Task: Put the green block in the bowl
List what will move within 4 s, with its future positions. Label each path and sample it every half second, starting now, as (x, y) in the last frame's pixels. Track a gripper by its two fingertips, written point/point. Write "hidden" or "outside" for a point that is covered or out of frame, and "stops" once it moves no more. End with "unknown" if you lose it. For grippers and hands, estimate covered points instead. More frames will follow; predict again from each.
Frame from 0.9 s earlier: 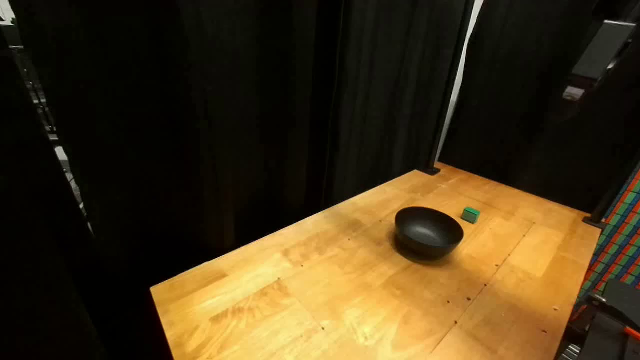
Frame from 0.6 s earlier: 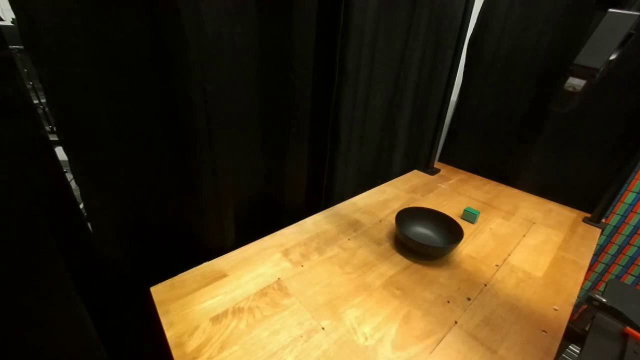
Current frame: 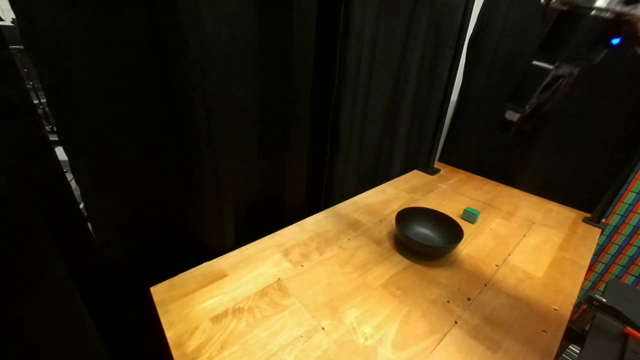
green block: (470, 215) (470, 215) (470, 215) (470, 215) (470, 215) (471, 211) (473, 198) (452, 202) (425, 232)
gripper: (522, 127)/(502, 134) (492, 168)/(466, 175) (499, 188)/(469, 191) (493, 208)/(463, 208) (486, 216)/(457, 216) (479, 220)/(462, 218) (486, 200)/(468, 198) (465, 206)/(445, 201) (463, 207)/(429, 197)

